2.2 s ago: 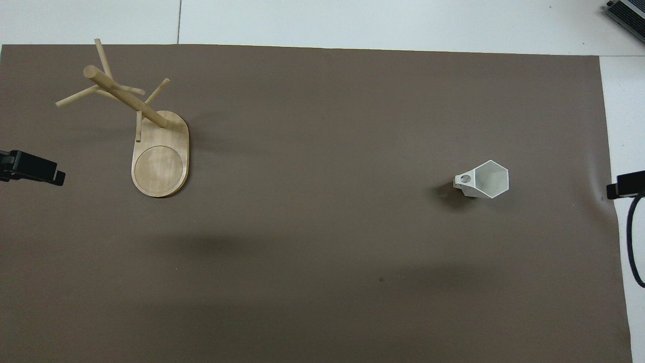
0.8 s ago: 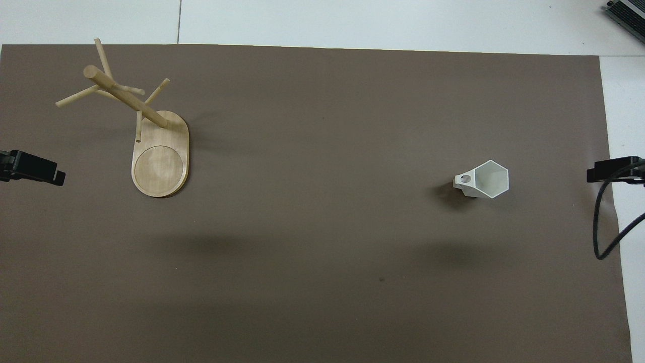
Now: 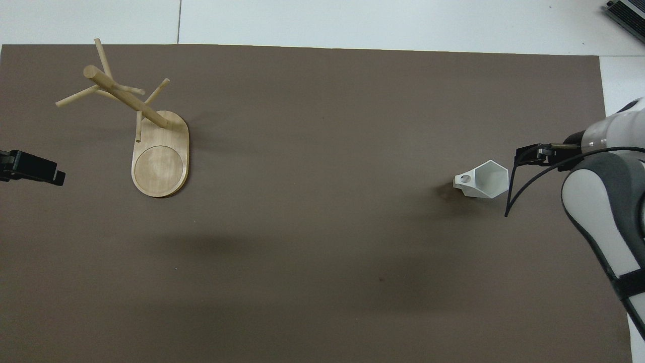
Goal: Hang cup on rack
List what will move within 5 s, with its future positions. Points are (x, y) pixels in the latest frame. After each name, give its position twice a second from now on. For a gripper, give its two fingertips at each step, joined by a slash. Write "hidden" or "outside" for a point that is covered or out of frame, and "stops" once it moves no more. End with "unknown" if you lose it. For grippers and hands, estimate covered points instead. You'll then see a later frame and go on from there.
white hexagonal cup: (484, 179) (484, 179) (484, 179) (484, 179) (484, 179) (486, 179) (491, 177) (492, 160) (478, 132) (435, 110) (359, 119)
robot's left gripper: (56, 178)/(5, 174) (56, 178)/(5, 174) (56, 178)/(5, 174) (56, 178)/(5, 174) (56, 178)/(5, 174) (56, 178)/(5, 174) (56, 178)/(5, 174) (56, 178)/(5, 174) (71, 177)/(20, 171) (123, 159)/(76, 147) (174, 156)/(133, 131)
robot's right gripper: (562, 166)/(520, 161) (532, 171)/(494, 167) (530, 182)/(493, 178) (538, 187)/(501, 182) (534, 186)/(498, 182) (518, 186)/(505, 184) (511, 183)/(510, 183) (516, 168)/(514, 168) (507, 134)/(506, 134) (460, 119)/(459, 119) (399, 116)/(398, 116)

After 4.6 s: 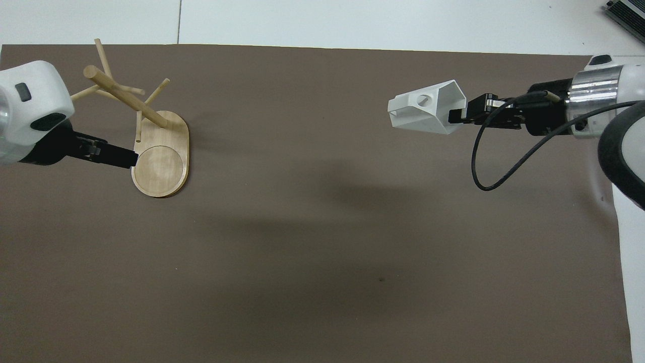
white hexagonal cup: (429, 108) (350, 120) (278, 134) (249, 152) (252, 151) (257, 150) (259, 149) (258, 148) (255, 147) (236, 140) (214, 148)
robot's left gripper: (129, 158)/(82, 145) (179, 157)/(139, 131) (223, 174)/(189, 137) (220, 179)/(193, 133) (213, 172)/(204, 117) (227, 175)/(218, 119) (241, 175)/(233, 119) (241, 170)/(236, 130) (238, 171)/(232, 131) (218, 165)/(211, 126) (201, 181)/(183, 149)
robot's right gripper: (453, 118)/(452, 117) (391, 118)/(390, 118) (305, 145)/(304, 144) (281, 161)/(280, 160) (283, 161)/(281, 160) (287, 158)/(286, 158) (291, 157)/(289, 157) (291, 155)/(290, 155) (290, 156)/(287, 156) (304, 158)/(278, 152) (421, 132)/(382, 132)

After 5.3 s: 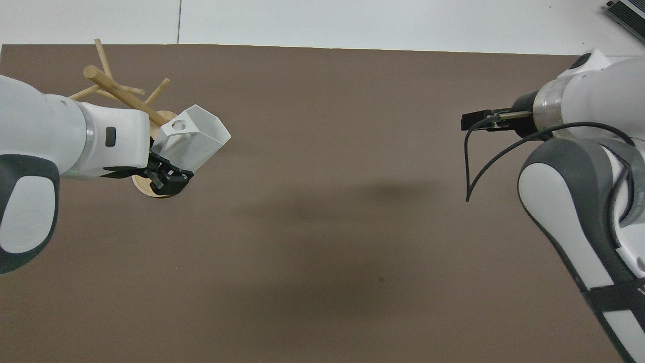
white hexagonal cup: (192, 139) (192, 137) (184, 116) (176, 107) (171, 100) (166, 100) (161, 99) (159, 100) (153, 101) (147, 97) (146, 98)
robot's left gripper: (186, 175)/(164, 149) (196, 158)/(170, 143) (184, 141)/(156, 131) (180, 129)/(152, 122) (181, 128)/(154, 123) (175, 124)/(148, 122) (175, 125)/(148, 124) (173, 124)/(146, 123) (171, 124)/(137, 121) (166, 121)/(127, 116) (150, 124)/(108, 116)
robot's right gripper: (501, 123)/(459, 124) (605, 136)/(555, 134) outside/(602, 135) outside/(604, 142) outside/(592, 154) outside/(595, 144) stops

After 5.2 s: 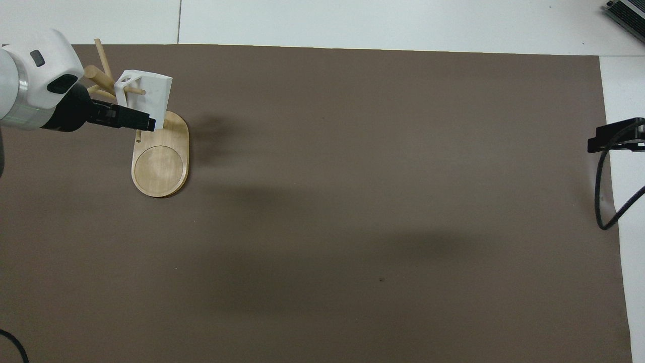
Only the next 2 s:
robot's left gripper: (149, 124)/(108, 117) (142, 122)/(100, 116) (99, 124)/(50, 115) (56, 147)/outside (44, 173)/outside

